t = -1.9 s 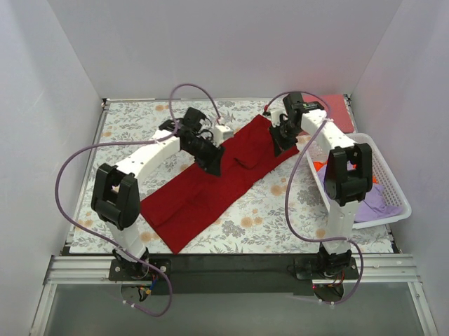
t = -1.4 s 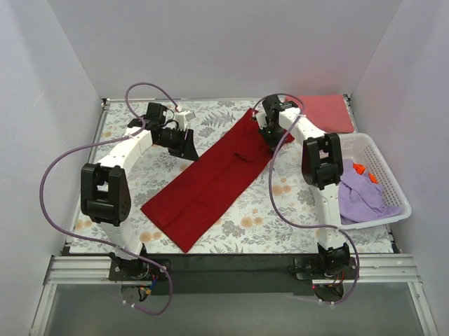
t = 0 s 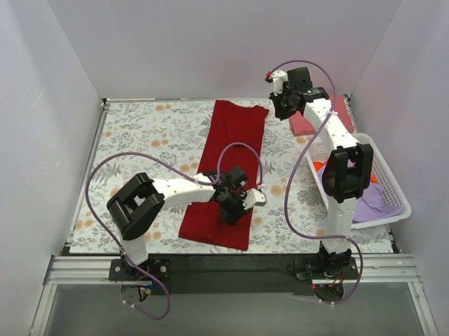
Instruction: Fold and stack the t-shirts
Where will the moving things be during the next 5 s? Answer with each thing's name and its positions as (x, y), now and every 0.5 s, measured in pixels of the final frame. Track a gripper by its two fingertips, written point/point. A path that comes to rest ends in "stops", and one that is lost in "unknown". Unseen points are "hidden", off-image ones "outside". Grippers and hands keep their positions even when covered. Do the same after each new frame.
dark red t-shirt: (227, 176) (230, 185) (230, 185) (229, 177) (229, 168) stops
robot's left gripper: (233, 222)/(234, 225) (238, 179)/(240, 181) (224, 152)/(226, 152) (219, 149)/(220, 148) (217, 140)/(218, 139) (208, 127)/(219, 122) (187, 110)/(200, 127) (203, 224)/(203, 243) (206, 221)/(206, 236) (207, 220)/(207, 233) (208, 221)/(208, 231)
robot's right gripper: (276, 115)/(276, 115) (272, 123)/(272, 123) (258, 141)/(258, 141) (256, 137)/(256, 137) (254, 125)/(254, 125) (252, 112)/(263, 107) (255, 112)/(269, 89) (256, 225)/(255, 209) (253, 231)/(252, 222) stops

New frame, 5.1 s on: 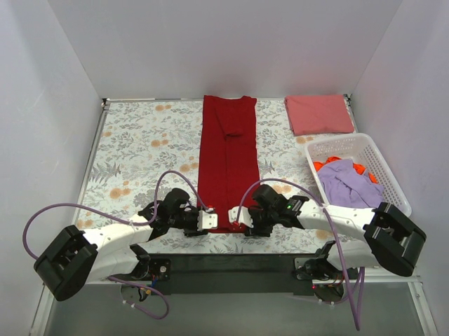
dark red t-shirt: (229, 166) (229, 166) (228, 165) (228, 162) (228, 156) (228, 148) (228, 145) (229, 143) stops
robot's left gripper: (208, 221)/(208, 231) (209, 221)/(208, 231) (209, 226)/(209, 227) (211, 223)/(210, 225) (207, 189)/(208, 190) (211, 155)/(211, 156) (212, 148)/(212, 149) (210, 141)/(211, 143) (206, 130)/(210, 140) (205, 161)/(207, 171) (206, 181)/(207, 190)
robot's right gripper: (252, 235)/(250, 224) (249, 233)/(248, 225) (247, 225)/(247, 225) (248, 221)/(248, 221) (249, 185)/(249, 185) (246, 158)/(246, 158) (247, 151)/(247, 151) (246, 135)/(246, 135) (247, 141)/(251, 124) (252, 167)/(253, 156) (254, 186)/(254, 176)

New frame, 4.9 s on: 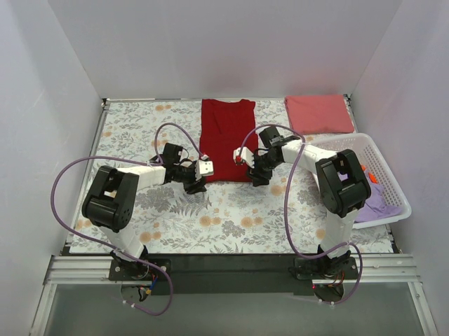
dark red t-shirt: (229, 141) (229, 141) (228, 145) (227, 165) (226, 164) (225, 158) (229, 172) (229, 167) stops
robot's left gripper: (206, 180)/(207, 190) (205, 176)/(207, 185) (204, 180)/(204, 181) (201, 195)/(201, 196) (201, 146)/(201, 147) (203, 145)/(203, 145) (205, 152)/(205, 153) (205, 146)/(206, 148) (196, 131)/(202, 135) (219, 168)/(225, 163) (214, 169)/(218, 163)
robot's right gripper: (254, 186)/(254, 176) (253, 177)/(253, 176) (254, 178)/(254, 178) (258, 192)/(258, 192) (251, 147)/(251, 147) (247, 147)/(247, 147) (251, 156)/(251, 156) (251, 148)/(251, 148) (258, 134)/(265, 124) (238, 170)/(243, 172) (242, 166)/(247, 169)

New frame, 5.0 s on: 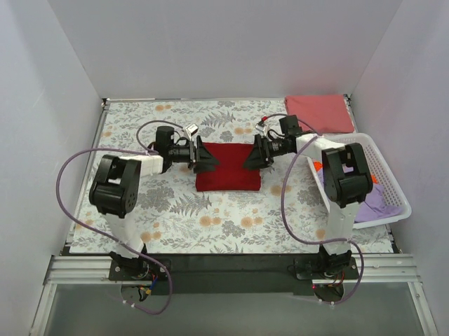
dark red t-shirt: (229, 167) (229, 167) (229, 167) (229, 166) (228, 160) (228, 160) (228, 159) (224, 156) stops
robot's left gripper: (216, 170)/(220, 164) (220, 187)/(223, 177) (216, 160)/(219, 152) (212, 146)/(215, 138) (202, 133)/(212, 133) (249, 171)/(252, 187) (257, 175)/(257, 181) (251, 168)/(251, 169) (251, 162)/(251, 163) (252, 160)/(252, 161) (249, 157)/(252, 164)
robot's right gripper: (241, 166)/(246, 169) (238, 182)/(242, 187) (240, 154)/(244, 156) (239, 144)/(246, 144) (239, 123)/(249, 121) (265, 133)/(281, 132) (270, 141)/(286, 143) (261, 146)/(276, 153) (244, 150)/(257, 161) (235, 150)/(245, 162) (240, 154)/(240, 154)

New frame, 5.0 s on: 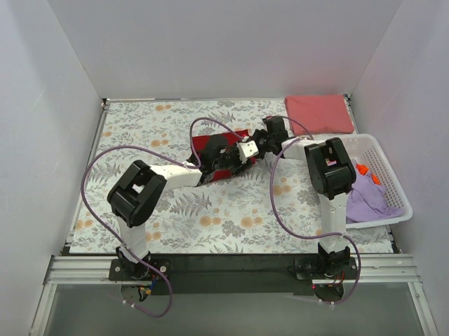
dark red t-shirt: (224, 156) (246, 128) (268, 123) (284, 108) (285, 104) (291, 100) (302, 101) (310, 106) (315, 107) (318, 111) (318, 111)
robot's left gripper: (248, 157)/(251, 165) (231, 147)/(242, 165) (223, 156)/(236, 173) (222, 159)/(235, 176) (222, 160)/(235, 177) (222, 159)/(235, 177) (223, 161)/(236, 178) (224, 161)/(237, 178) (225, 161)/(237, 178) (220, 150)/(235, 161) (179, 136)/(197, 136)
robot's right gripper: (240, 153)/(240, 153) (254, 115)/(255, 115) (280, 111)/(280, 111) (293, 97)/(294, 97) (292, 93)/(292, 93) (298, 90)/(298, 90) (313, 88)/(313, 88) (320, 98)/(321, 98) (323, 96)/(341, 88) (324, 92)/(345, 84) (304, 120)/(323, 113)

